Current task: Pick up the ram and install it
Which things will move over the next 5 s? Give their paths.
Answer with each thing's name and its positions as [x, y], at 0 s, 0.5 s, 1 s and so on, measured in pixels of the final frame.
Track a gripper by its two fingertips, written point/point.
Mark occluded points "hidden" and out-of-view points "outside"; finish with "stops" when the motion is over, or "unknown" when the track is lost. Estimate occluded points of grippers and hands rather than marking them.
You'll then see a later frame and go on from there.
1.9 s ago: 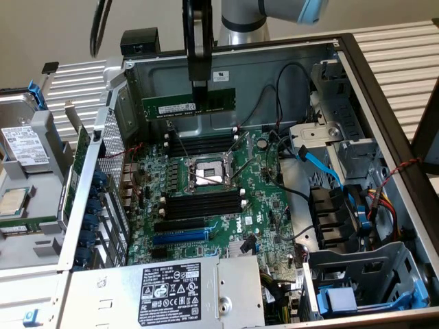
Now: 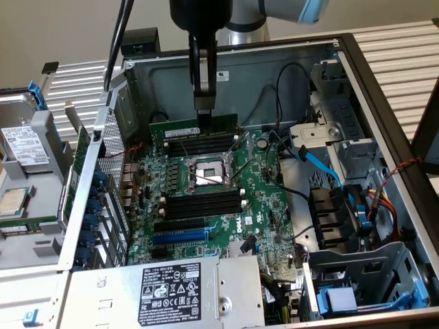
green RAM stick: [193, 128] [195, 134] [195, 141] [195, 142] [195, 144] [196, 147] [196, 152] [198, 158] [199, 164] [199, 168] [200, 171]
black robot gripper: [205, 132]/[204, 129] [205, 138]/[205, 135] [206, 144]/[206, 141] [206, 146]/[206, 143] [206, 148]/[206, 145] [207, 151]/[206, 148] [207, 156]/[207, 153] [208, 162]/[207, 158] [209, 167]/[208, 164] [209, 171]/[209, 168] [210, 175]/[209, 171]

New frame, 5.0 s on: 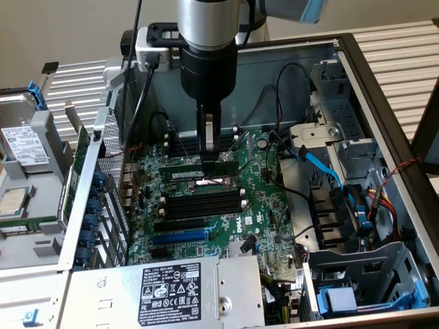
green RAM stick: [200, 171] [200, 174] [201, 177] [201, 180] [202, 183] [202, 185] [202, 186] [202, 188] [202, 190] [202, 192] [203, 194]
black robot gripper: [210, 175]/[209, 171] [210, 178]/[210, 174] [211, 180]/[210, 177] [211, 183]/[210, 180] [211, 186]/[211, 182] [211, 187]/[211, 183] [211, 188]/[211, 185] [212, 190]/[211, 187] [212, 192]/[211, 189] [213, 194]/[212, 191] [213, 196]/[212, 192]

